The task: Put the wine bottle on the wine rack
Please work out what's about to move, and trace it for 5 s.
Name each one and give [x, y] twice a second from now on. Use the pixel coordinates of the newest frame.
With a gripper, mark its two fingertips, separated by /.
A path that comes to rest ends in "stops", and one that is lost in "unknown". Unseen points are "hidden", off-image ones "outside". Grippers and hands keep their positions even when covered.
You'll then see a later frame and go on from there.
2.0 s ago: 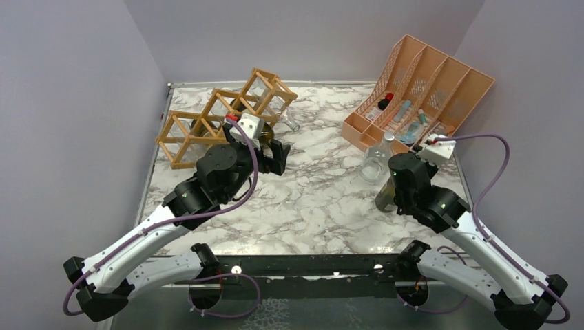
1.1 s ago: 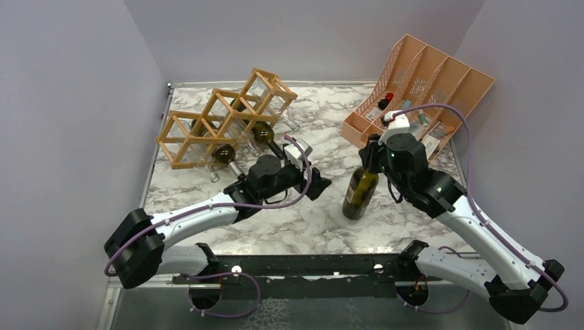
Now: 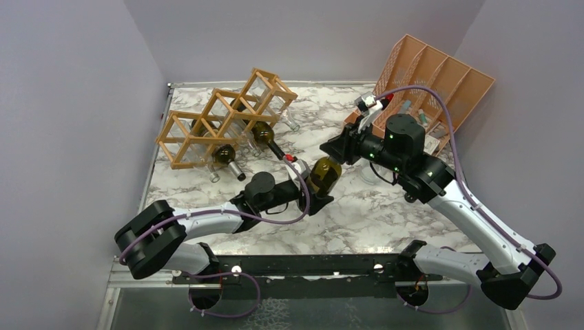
green wine bottle with tan label: [326, 174] [325, 175] [327, 170] [330, 160] [328, 157] [327, 156] [332, 146] [340, 126] [309, 112] [273, 99] [256, 91]
robot's left gripper: [320, 175]/[333, 195] [321, 174]/[331, 195] [321, 158]/[326, 180] [333, 136]/[330, 154] [336, 137]/[328, 152] [334, 137]/[325, 153] [333, 131]/[326, 153] [299, 101]/[316, 128] [248, 79]/[286, 91] [223, 97]/[261, 101] [221, 100]/[259, 104]
robot's right gripper: [321, 145]/[327, 142] [319, 147]/[331, 138] [345, 153]/[362, 139] [350, 180]/[365, 168] [345, 192]/[359, 183] [344, 192]/[350, 188] [349, 181]/[356, 178] [350, 165]/[358, 163] [322, 148]/[329, 146] [288, 135]/[294, 132] [267, 120]/[273, 117]

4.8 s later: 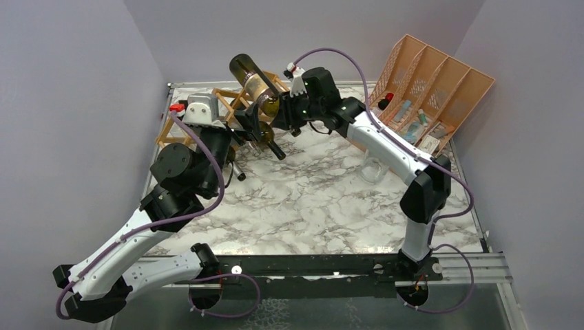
green wine bottle with tan label: [258, 89] [253, 92] [251, 99] stops
clear glass bottle: [376, 160] [376, 160] [376, 160] [376, 160] [376, 160] [375, 161] [375, 161] [369, 161] [345, 161] [327, 168] [315, 178]
robot's left gripper: [218, 99]/[257, 102] [220, 100]/[258, 104] [218, 100]/[257, 104] [217, 100]/[256, 103] [212, 101]/[251, 103] [241, 111]/[276, 121] [259, 133]/[288, 149] [262, 135]/[291, 151] [265, 138]/[293, 154] [270, 144]/[297, 159] [279, 157]/[305, 170]
robot's right gripper: [273, 124]/[279, 122] [266, 124]/[272, 122] [266, 130]/[273, 127] [257, 122]/[272, 116] [285, 113]/[307, 105] [354, 109]/[384, 107] [378, 133]/[401, 134] [378, 137]/[388, 137] [352, 135]/[361, 134] [337, 146]/[344, 145] [339, 187]/[344, 186]

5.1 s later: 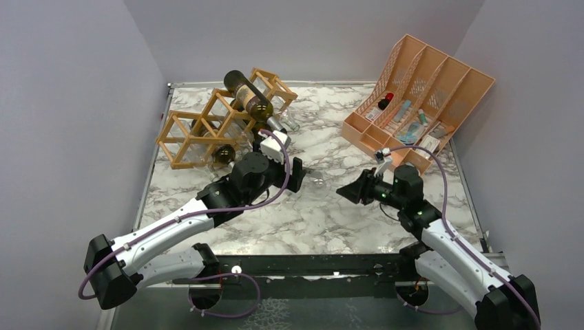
clear glass bottle: [313, 181] [307, 185] [304, 183] [305, 177] [305, 176] [308, 178] [310, 180] [311, 186] [283, 171] [237, 139] [206, 112]
robot's left gripper: [280, 157]/[305, 170] [278, 155]/[304, 167] [269, 144]/[297, 156] [264, 142]/[292, 155] [260, 141]/[290, 154] [259, 141]/[288, 153] [256, 138]/[287, 150] [245, 120]/[279, 131] [218, 101]/[257, 111] [170, 105]/[211, 110] [150, 114]/[191, 117]
robot's right gripper: [338, 190]/[343, 189] [326, 207]/[331, 205] [321, 213]/[328, 209] [317, 208]/[327, 204] [313, 205]/[322, 201] [310, 199]/[317, 196] [323, 207]/[330, 204] [327, 215]/[333, 210] [306, 207]/[311, 202] [246, 167]/[252, 164] [215, 145]/[222, 143]

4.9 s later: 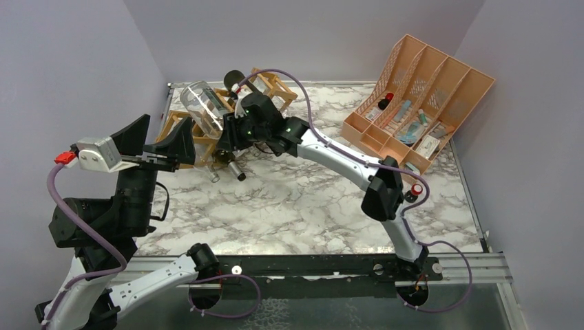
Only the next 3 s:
robot's left gripper: [149, 113]/[189, 116] [152, 115]/[192, 118] [153, 115]/[194, 118] [153, 117]/[193, 119] [158, 126]/[197, 129] [164, 141]/[200, 143] [147, 138]/[185, 140]
robot's right gripper: [217, 146]/[224, 143] [214, 147]/[221, 145] [209, 141]/[219, 138] [212, 141]/[230, 135] [245, 142]/[264, 133] [335, 150]/[360, 147] [378, 137]/[406, 138]

